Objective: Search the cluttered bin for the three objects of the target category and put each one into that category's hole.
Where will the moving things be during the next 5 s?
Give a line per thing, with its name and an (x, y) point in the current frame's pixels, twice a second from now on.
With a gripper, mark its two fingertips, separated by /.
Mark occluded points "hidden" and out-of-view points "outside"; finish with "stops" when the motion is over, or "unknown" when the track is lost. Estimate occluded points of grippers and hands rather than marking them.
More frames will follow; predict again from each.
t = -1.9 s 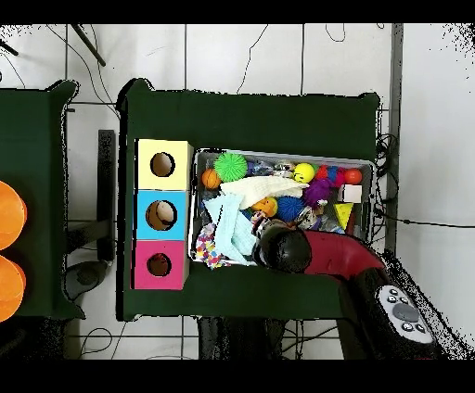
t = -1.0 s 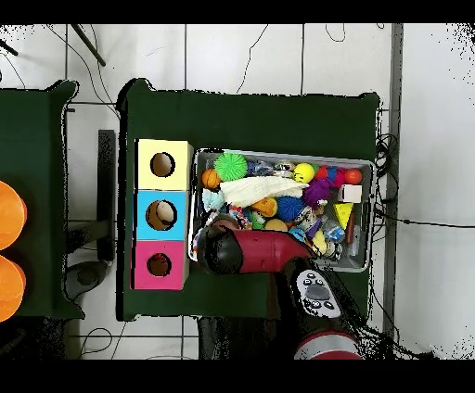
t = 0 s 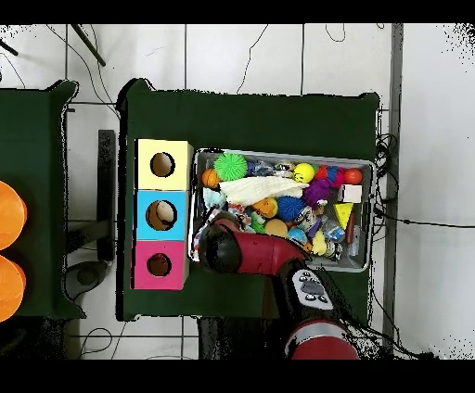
light blue cloth: (224, 222) (225, 221) (225, 221) (225, 221) (227, 223) (237, 228) (251, 224) (257, 222) (262, 221) (266, 220) (272, 218)
gripper: (222, 209)/(234, 216) (228, 204)/(239, 212) (231, 206)/(234, 209) (234, 210)/(234, 210) (243, 221)/(243, 221) (266, 223)/(266, 223) (282, 218)/(282, 218) (291, 216)/(291, 216) (296, 214)/(296, 214) (307, 209)/(307, 209) (318, 210)/(318, 210)

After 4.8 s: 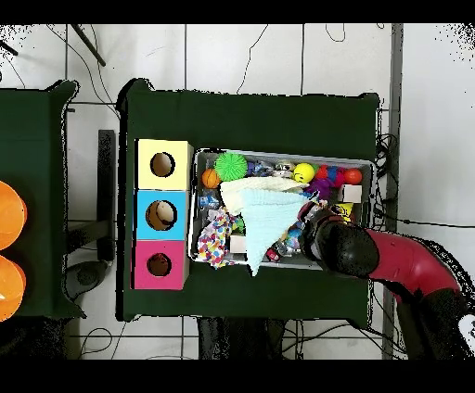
light blue cloth: (269, 219) (275, 216) (280, 213) (279, 212) (277, 209) (276, 208) stops
blue spiky ball: hidden hidden hidden hidden (298, 210) (298, 210) (298, 209) hidden (304, 198) stops
gripper: (314, 211)/(314, 211) (323, 207)/(323, 207) (328, 202)/(328, 202) (325, 196)/(325, 196) (311, 186)/(314, 188) (309, 185)/(320, 191) (306, 186)/(318, 191) (292, 187)/(306, 192) (275, 206)/(289, 210) (262, 220)/(277, 224) (248, 220)/(262, 225)

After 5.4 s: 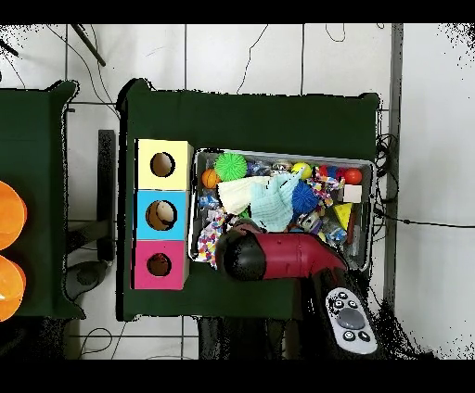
gripper: (242, 219)/(255, 225) (238, 216)/(251, 223) (242, 206)/(254, 214) (248, 196)/(261, 203) (250, 185)/(263, 192) (243, 174)/(255, 181) (228, 174)/(240, 180) (221, 171)/(233, 177) (222, 170)/(234, 176) (224, 174)/(237, 180) (242, 182)/(254, 189)

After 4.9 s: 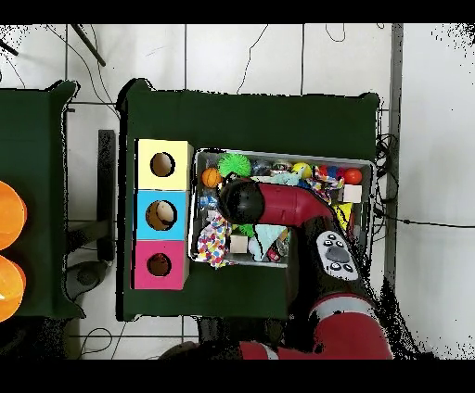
light blue cloth: (272, 208) (272, 208) (272, 208) (272, 208) (272, 208) (273, 208) (274, 209) (276, 211) (278, 213) (279, 216) (280, 219)
cream cloth: (250, 194) (250, 195) (248, 196) (248, 196) (248, 196) (250, 196) (254, 196) (263, 196) (272, 197) (280, 198) (287, 201)
large green spiky ball: (235, 167) (240, 168) (241, 168) (240, 168) (240, 169) (244, 173) (252, 174) (261, 174) (269, 175) (278, 175) (286, 173)
gripper: (240, 181)/(251, 188) (252, 183)/(264, 190) (249, 181)/(260, 187) (248, 181)/(259, 187) (254, 185)/(254, 185) (258, 192)/(258, 192) (266, 194)/(266, 194) (274, 192)/(274, 192) (283, 195)/(283, 195) (290, 194)/(290, 194) (304, 195)/(304, 195)

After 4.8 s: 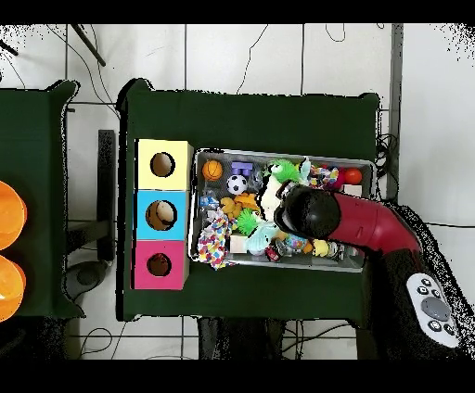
light blue cloth: (279, 218) (281, 222) (281, 225) (280, 226) (280, 226) stops
cream cloth: (284, 199) (291, 203) (292, 206) (291, 206) (290, 205) (289, 203) (290, 202) (289, 202) (289, 203) (291, 204) (293, 204)
large green spiky ball: (283, 174) (291, 172) (302, 175) (305, 181) (308, 184) (311, 183) (314, 185) (310, 180) (311, 176) (316, 175) (318, 175)
gripper: (297, 195)/(297, 195) (310, 197)/(310, 197) (315, 202)/(315, 202) (314, 204)/(314, 204) (313, 204)/(313, 204) (313, 201)/(314, 202) (310, 200)/(321, 207) (312, 197)/(323, 204) (313, 194)/(326, 201) (311, 186)/(324, 193) (300, 181)/(314, 187)

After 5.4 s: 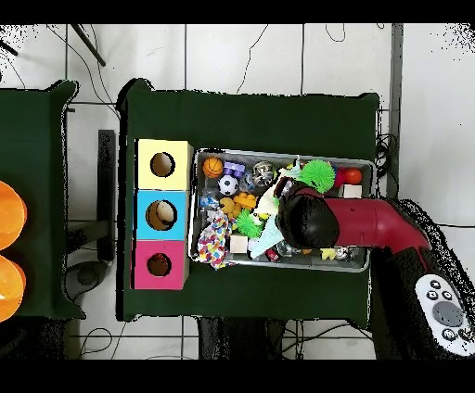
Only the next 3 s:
gripper: (291, 181)/(305, 187) (277, 185)/(292, 190) (260, 190)/(274, 195) (248, 196)/(263, 201) (237, 200)/(251, 204) (225, 202)/(239, 207) (219, 202)/(233, 208)

